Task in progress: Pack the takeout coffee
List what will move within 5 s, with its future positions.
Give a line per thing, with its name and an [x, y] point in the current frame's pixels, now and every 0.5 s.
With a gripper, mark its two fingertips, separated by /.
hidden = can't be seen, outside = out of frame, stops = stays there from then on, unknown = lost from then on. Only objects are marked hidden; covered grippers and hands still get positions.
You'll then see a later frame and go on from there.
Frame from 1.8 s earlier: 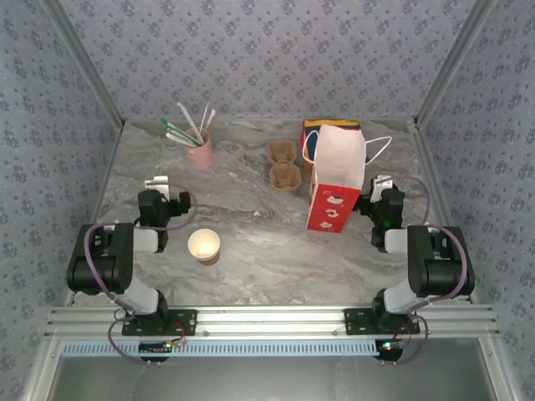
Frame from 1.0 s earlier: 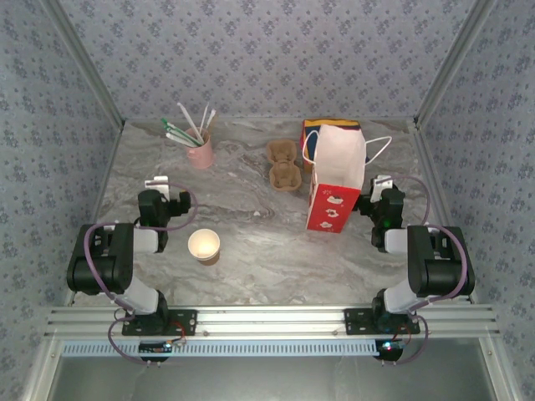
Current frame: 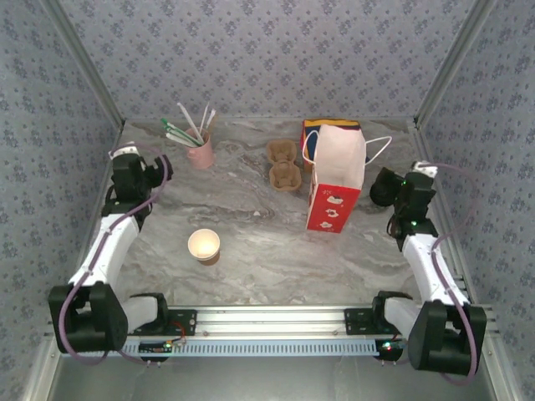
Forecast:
robot's left gripper: [131, 173]/[160, 161] [149, 191]/[177, 176] [169, 204]/[199, 193] [173, 231]/[192, 225] [185, 246]/[194, 243] [186, 250]/[192, 248] [188, 249]/[193, 248] [190, 249]/[190, 249] [188, 243]/[188, 243] stops
robot's right gripper: [389, 171]/[418, 185] [403, 163]/[430, 185] [322, 146]/[355, 149] [260, 180]/[279, 174] [248, 212]/[260, 207] [248, 214]/[260, 208] [247, 214]/[260, 209] [247, 214]/[260, 209] [247, 215]/[259, 210] [233, 221]/[244, 216] [219, 224]/[229, 223]

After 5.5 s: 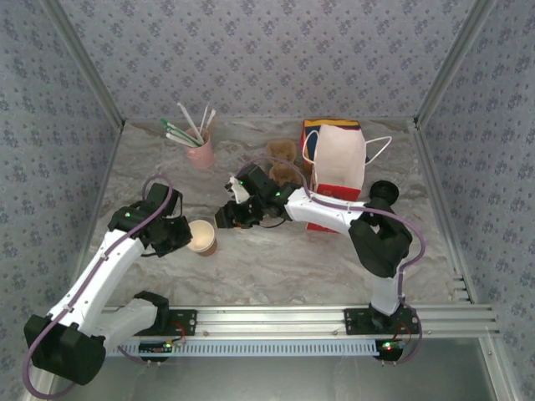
robot's right gripper: [217, 226]/[225, 226] [215, 228]/[223, 230] [216, 229]/[224, 231] [220, 229]/[227, 231] [214, 226]/[219, 228] [213, 227]/[217, 230] [213, 230]/[218, 233] [215, 233]/[220, 236] [217, 236]/[223, 239] [219, 233]/[223, 235] [215, 226]/[220, 229]

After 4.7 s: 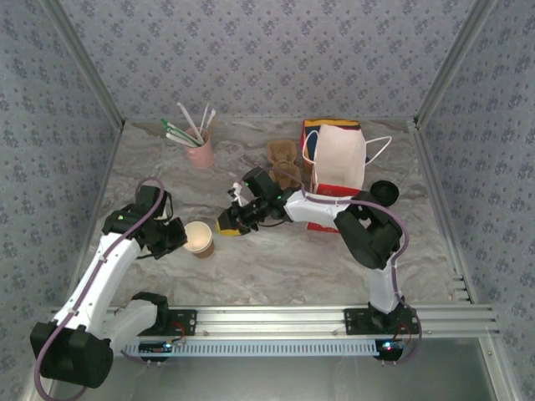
robot's right gripper: [217, 231]/[222, 233] [215, 226]/[220, 228] [212, 224]/[217, 226] [208, 231]/[212, 233] [207, 231]/[211, 234] [210, 233]/[214, 235] [210, 234]/[215, 236] [211, 234]/[215, 236] [211, 235]/[216, 238] stops

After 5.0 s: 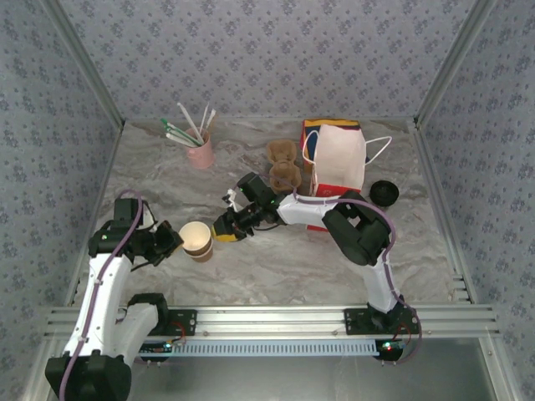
inner brown paper cup: [196, 239] [196, 241] [191, 234] [189, 224] [212, 226] [255, 237] [271, 241] stops
robot's left gripper: [181, 243]/[181, 243] [181, 245]/[181, 245] [176, 239]/[176, 239] [167, 227]/[167, 227] [196, 226]/[196, 226] [245, 235]/[245, 235] [257, 240]/[257, 240] [256, 241]/[259, 240] [243, 239]/[259, 235] [229, 216]/[260, 211] [210, 211]/[241, 204]
robot's right gripper: [213, 237]/[218, 239] [215, 238]/[221, 240] [215, 222]/[222, 223] [228, 206]/[237, 204] [260, 192]/[272, 189] [306, 197]/[319, 196] [323, 205]/[336, 205] [324, 205]/[338, 205] [343, 190]/[357, 193] [385, 184]/[397, 192] [398, 190]/[408, 198]

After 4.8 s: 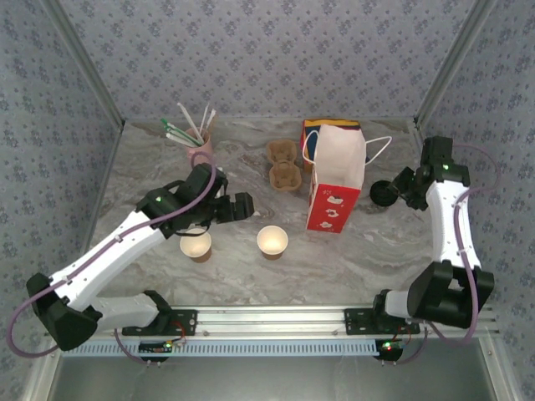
black plastic lid: [384, 193] [384, 193] [384, 193] [385, 191] [387, 189] [390, 184] [397, 176] [398, 161] [379, 146] [319, 147] [263, 154]
robot's left gripper: [217, 212]/[248, 207] [208, 213]/[238, 206] [207, 212]/[237, 205] [206, 214]/[237, 207] [206, 214]/[236, 206] [205, 214]/[236, 206] [208, 216]/[238, 208] [210, 210]/[239, 201] [211, 205]/[239, 195] [210, 195]/[235, 184] [198, 191]/[216, 174]
robot's right gripper: [395, 190]/[406, 198] [394, 197]/[402, 204] [395, 194]/[402, 200] [395, 196]/[401, 201] [396, 198]/[398, 200] [401, 192]/[402, 193] [408, 185]/[410, 187] [407, 174]/[408, 175] [396, 150]/[398, 151] [330, 143]/[332, 143] [275, 152]/[276, 152]

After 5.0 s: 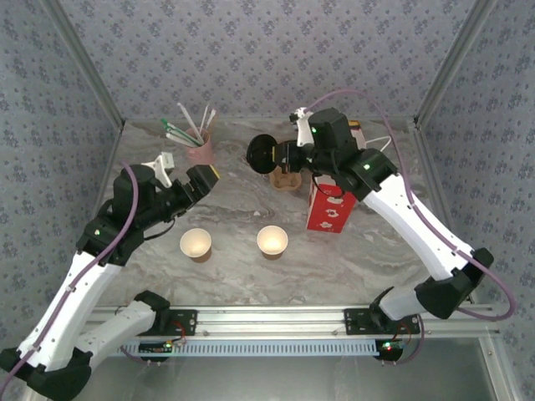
black plastic lid: [263, 154] [237, 155] [219, 154] [213, 150] [206, 147] [202, 145] [201, 144] [202, 146] [201, 153] [199, 166] [205, 185]
robot's left gripper: [199, 191]/[217, 174] [197, 182]/[203, 160] [203, 170]/[201, 147] [206, 165]/[200, 142] [206, 160]/[198, 138] [206, 157]/[196, 137] [206, 156]/[197, 137] [205, 155]/[198, 140] [204, 163]/[199, 148] [195, 169]/[196, 155] [192, 192]/[200, 181]
robot's right gripper: [275, 152]/[277, 152] [247, 155]/[248, 155] [227, 154]/[228, 155] [219, 150]/[219, 150] [212, 148]/[213, 148] [207, 147]/[208, 147] [206, 146]/[207, 147] [206, 147]/[207, 147] [205, 153]/[211, 154] [220, 152]/[233, 151] [252, 155]/[279, 149]

